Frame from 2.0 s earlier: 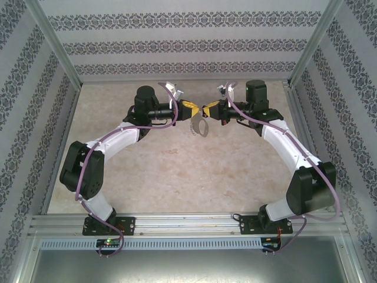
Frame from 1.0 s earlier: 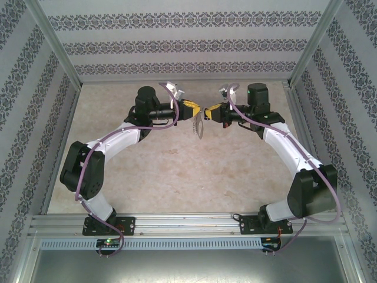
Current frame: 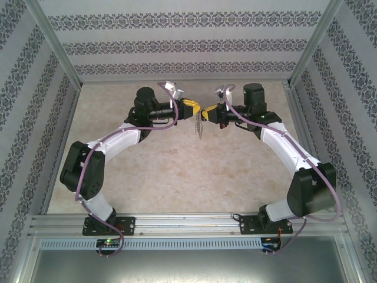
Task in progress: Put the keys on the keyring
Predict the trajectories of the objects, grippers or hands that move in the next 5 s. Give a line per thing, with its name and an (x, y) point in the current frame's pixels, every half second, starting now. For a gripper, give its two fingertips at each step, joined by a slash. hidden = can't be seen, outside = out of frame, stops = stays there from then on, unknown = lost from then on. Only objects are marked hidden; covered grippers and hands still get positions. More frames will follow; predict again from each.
metal keyring plate with rings: (199, 124) (197, 125) (188, 124) (189, 123) (197, 120) (202, 119) (203, 116) (203, 116) (203, 115) (202, 116) (197, 120)
key with black tag: (204, 116) (203, 119) (198, 120) (198, 119) (202, 114) (204, 111) (204, 108) (205, 107) (206, 106) (205, 109) (200, 113)
robot's left gripper: (199, 107)/(199, 107) (199, 108)/(199, 108) (199, 108)/(199, 108) (199, 107)/(199, 107) (199, 103)/(199, 103) (199, 101)/(199, 101) (200, 97)/(200, 97) (200, 96)/(200, 97) (191, 85)/(191, 91) (194, 94)/(195, 100) (194, 98)/(194, 105)
robot's right gripper: (204, 113)/(204, 113) (203, 116)/(204, 116) (197, 117)/(197, 117) (195, 118)/(196, 116) (212, 119)/(215, 115) (212, 100)/(215, 96) (206, 96)/(207, 93) (202, 96)/(202, 96) (206, 94)/(206, 94) (203, 97)/(203, 97) (199, 102)/(199, 102)

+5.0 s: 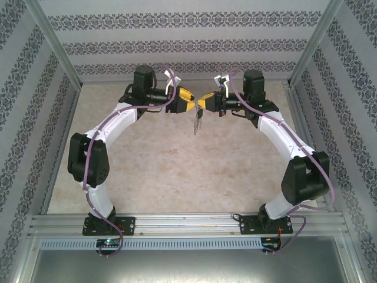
metal keyring plate with rings: (197, 120) (195, 119) (196, 120) (197, 122) (195, 123) (198, 120) (200, 117) (201, 120) (193, 115) (187, 113) (190, 116)
robot's left gripper: (194, 98)/(194, 105) (196, 92)/(195, 99) (198, 93)/(196, 97) (200, 102)/(200, 107) (199, 105)/(199, 107) (199, 106)/(199, 106) (201, 102)/(201, 102) (201, 100)/(201, 100) (200, 99)/(200, 99) stops
robot's right gripper: (199, 102)/(199, 102) (198, 102)/(198, 102) (198, 103)/(199, 103) (199, 102)/(199, 102) (199, 103)/(199, 103) (200, 103)/(201, 100) (210, 105)/(213, 100) (203, 109)/(205, 104) (200, 109)/(200, 109) (197, 105)/(197, 105) (200, 107)/(201, 105)

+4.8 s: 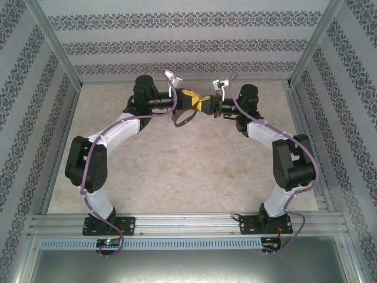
metal keyring plate with rings: (184, 116) (200, 116) (207, 112) (201, 112) (196, 113) (193, 111) (203, 111) (205, 114) (205, 117) (202, 123) (203, 119)
key with black tag: (198, 106) (199, 108) (204, 103) (203, 103) (202, 103) (201, 104) (204, 106) (205, 108) stops
robot's left gripper: (199, 98)/(199, 98) (200, 97)/(200, 97) (199, 94)/(199, 94) (199, 92)/(199, 93) (200, 93)/(200, 93) (200, 93)/(200, 93) (198, 87)/(200, 95) (199, 96)/(200, 103) (201, 100)/(202, 106) (203, 102)/(203, 105) (203, 104)/(203, 104)
robot's right gripper: (194, 104)/(194, 103) (216, 100)/(218, 97) (206, 94)/(208, 92) (205, 92)/(207, 90) (203, 89)/(204, 88) (202, 91)/(202, 91) (204, 94)/(205, 94) (204, 100)/(204, 100) (202, 100)/(202, 100) (202, 100)/(202, 100) (208, 99)/(210, 94)

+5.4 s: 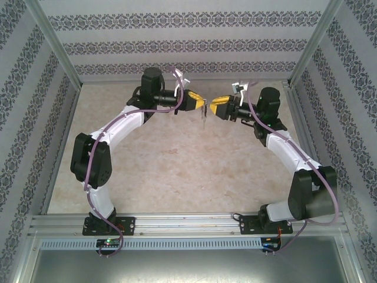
metal keyring plate with rings: (204, 116) (203, 115) (203, 113) (200, 112) (194, 114) (195, 114) (197, 115) (199, 113) (195, 104) (192, 104) (191, 108)
key with black tag: (206, 110) (205, 108) (204, 106) (203, 107) (198, 106) (200, 106) (202, 106) (201, 105) (200, 104) stops
robot's left gripper: (203, 102)/(203, 102) (202, 96)/(202, 96) (202, 97)/(202, 97) (202, 97)/(202, 97) (200, 96)/(200, 96) (200, 95)/(200, 95) (200, 94)/(200, 94) stops
robot's right gripper: (210, 106)/(213, 102) (207, 107)/(208, 103) (207, 101)/(209, 98) (207, 99)/(207, 99) (201, 104)/(201, 103) (204, 104)/(204, 104) (211, 103)/(213, 100) (202, 104)/(204, 99) (198, 105)/(198, 104) (191, 104)/(191, 104) (196, 103)/(197, 103)

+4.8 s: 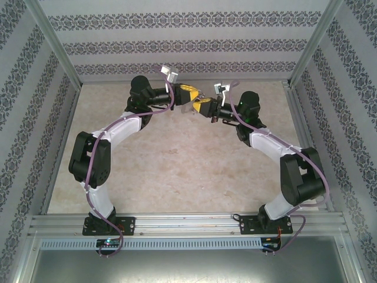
metal keyring plate with rings: (190, 106) (194, 111) (196, 112) (199, 113) (199, 113) (197, 113) (197, 113) (196, 112) (194, 115) (186, 132) (186, 134)
key with black tag: (199, 103) (200, 102) (202, 100) (204, 99) (204, 97) (203, 96) (201, 100) (197, 107) (191, 118) (180, 144) (173, 152)
robot's left gripper: (198, 92)/(198, 92) (197, 93)/(197, 93) (197, 95)/(197, 95) (196, 97)/(196, 97) (197, 97)/(197, 97) (196, 97)/(196, 97) (195, 97)/(197, 106) (176, 88)/(186, 100) (171, 90)/(183, 99) (167, 94)/(180, 102) (163, 101)/(177, 107)
robot's right gripper: (194, 104)/(194, 104) (198, 104)/(198, 104) (201, 100)/(201, 100) (203, 101)/(203, 101) (202, 97)/(202, 97) (201, 97)/(201, 96) (203, 92)/(203, 91) (197, 92)/(197, 92) (187, 117)/(187, 117) (178, 145)/(179, 144) (183, 143)/(192, 140)

